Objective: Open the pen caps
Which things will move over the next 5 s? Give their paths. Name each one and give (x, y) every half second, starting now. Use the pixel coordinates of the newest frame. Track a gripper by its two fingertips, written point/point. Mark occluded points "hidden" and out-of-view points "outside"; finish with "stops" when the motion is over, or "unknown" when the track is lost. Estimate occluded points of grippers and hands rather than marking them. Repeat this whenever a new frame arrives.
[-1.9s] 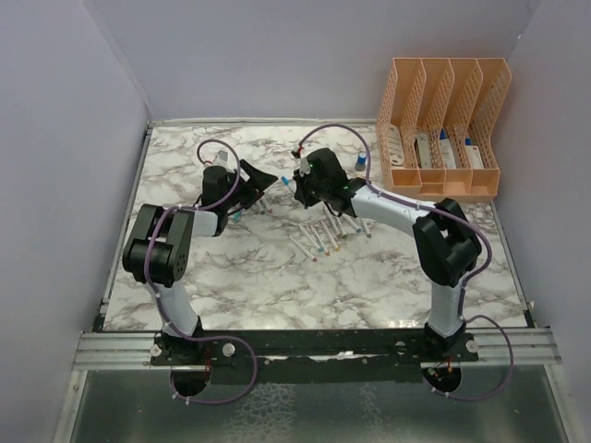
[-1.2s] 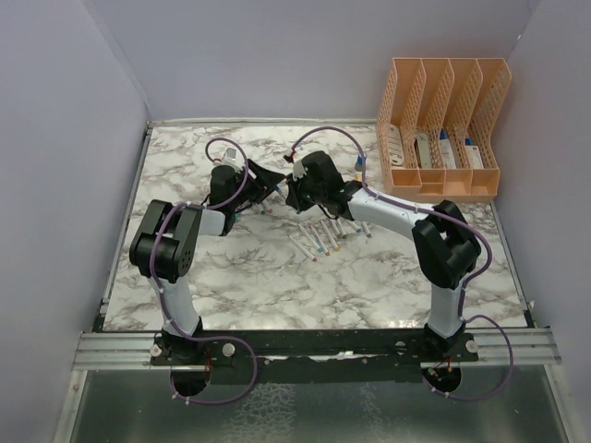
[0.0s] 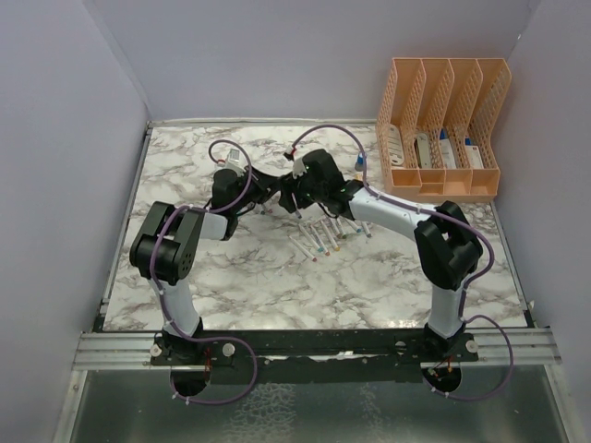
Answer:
white pen with blue tip: (290, 202) (295, 201) (302, 204) (307, 232) (304, 251) (298, 260) stops
robot's left gripper: (285, 181)/(286, 180) (289, 180)/(290, 179) (290, 178)/(291, 177) (261, 155)/(262, 154) (234, 179)/(235, 177) (230, 193)/(231, 192) (229, 204)/(232, 201) (223, 212)/(229, 202) (212, 199)/(226, 183) stops
robot's right gripper: (280, 203)/(294, 195) (281, 197)/(287, 194) (286, 196)/(288, 194) (301, 228)/(303, 227) (286, 255)/(288, 253) (283, 256)/(290, 250) (257, 227)/(274, 214) (256, 205)/(272, 193) (262, 201)/(276, 191) (263, 203)/(274, 195) (264, 201)/(268, 198)

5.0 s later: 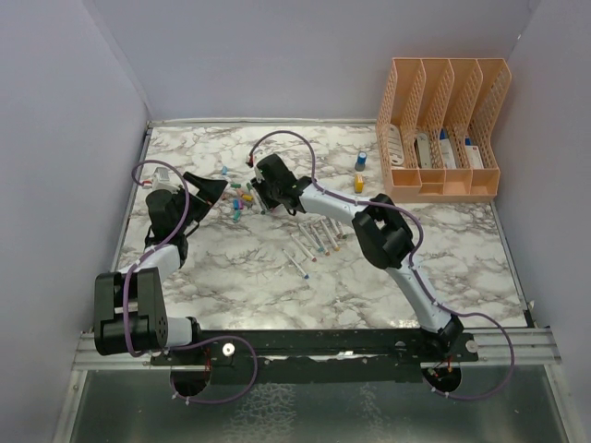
white pen with red tip: (262, 197) (278, 196) (284, 193) (281, 194) (280, 195) (280, 195) (282, 195) (286, 197) (288, 199) (293, 205) (305, 220)
robot's left gripper: (212, 198)/(225, 181) (217, 198)/(229, 182) (247, 191)/(260, 177) (263, 184)/(275, 172) (270, 182)/(277, 175) (274, 177)/(276, 175) (275, 175)/(276, 174) (281, 174)/(282, 173) (283, 174)/(284, 173) (286, 175)/(287, 174) (253, 163)/(254, 162)
robot's right gripper: (264, 201)/(268, 198) (276, 196)/(277, 195) (288, 190)/(289, 189) (284, 195)/(285, 194) (280, 197)/(282, 197) (279, 197)/(280, 196) (271, 202)/(287, 191) (269, 200)/(283, 191) (275, 194)/(276, 193) (280, 197)/(283, 196) (304, 231)/(306, 230)

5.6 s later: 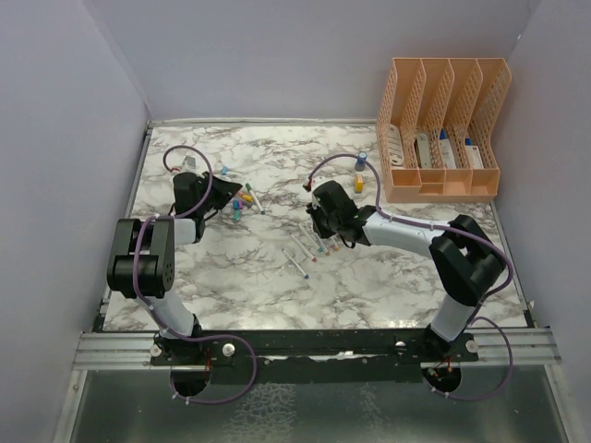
white pen with green tip: (256, 198) (256, 198) (256, 198) (256, 198) (256, 198) (256, 198) (256, 198) (257, 199) (267, 196) (274, 191) (275, 191)
robot's left gripper: (238, 187)/(240, 185) (234, 193)/(235, 192) (232, 197)/(233, 195) (229, 203)/(232, 200) (221, 207)/(227, 198) (208, 195)/(221, 178) (206, 193)/(218, 177) (204, 193)/(216, 177) (218, 195)/(230, 180) (247, 186)/(258, 172) (259, 185)/(269, 173)
robot's right gripper: (316, 228)/(318, 226) (317, 228)/(320, 227) (312, 224)/(319, 221) (282, 206)/(298, 197) (266, 205)/(282, 195) (257, 211)/(272, 200) (256, 210)/(266, 203) (263, 205)/(264, 204) (282, 207)/(283, 207) (283, 197)/(284, 197) (281, 201)/(283, 200)

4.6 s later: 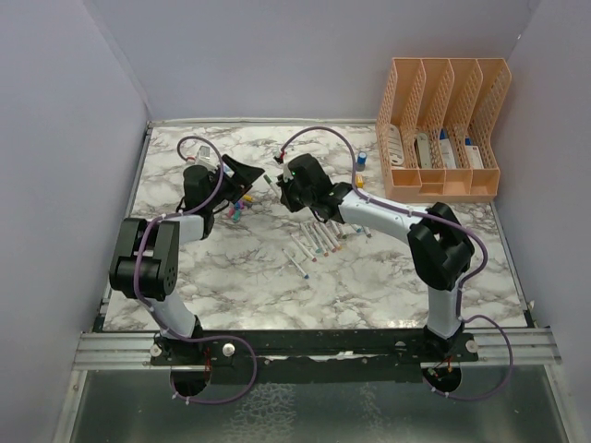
white pen with green tip: (276, 189) (275, 192) (274, 192) (277, 196) (282, 202) (286, 202) (291, 206) (301, 219) (310, 232) (313, 238) (313, 239)
robot's left gripper: (252, 184)/(263, 170) (261, 184)/(269, 173) (265, 178)/(268, 174) (269, 175)/(270, 174) (278, 178)/(278, 177) (282, 177)/(283, 176) (282, 179)/(283, 178) (261, 156)/(262, 155) (258, 190)/(259, 189) (256, 193)/(258, 192) (255, 197)/(257, 195)
robot's right gripper: (283, 200)/(284, 199) (280, 200)/(281, 199) (278, 201)/(279, 201) (272, 206)/(285, 197) (267, 204)/(283, 193) (273, 200)/(278, 197) (278, 201)/(281, 199) (298, 223)/(301, 222) (302, 227)/(305, 225) stops

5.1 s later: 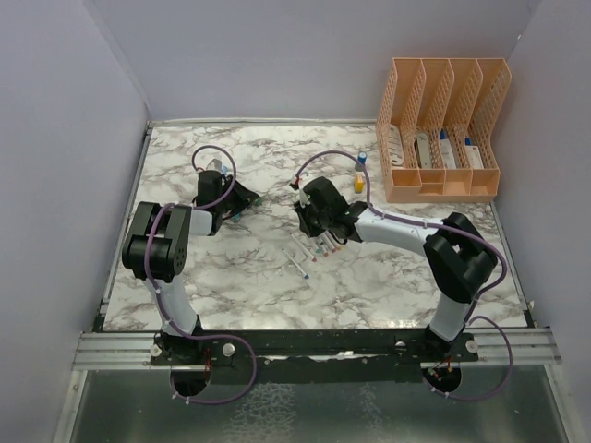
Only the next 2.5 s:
robot's left gripper: (254, 198)/(257, 195) (248, 198)/(253, 194) (242, 185)/(248, 180) (238, 186)/(243, 182) (221, 188)/(240, 174) (195, 202)/(220, 189)
robot's right gripper: (302, 228)/(304, 226) (302, 232)/(305, 231) (298, 231)/(301, 229) (296, 231)/(301, 228) (299, 217)/(326, 202) (352, 205)/(387, 207)

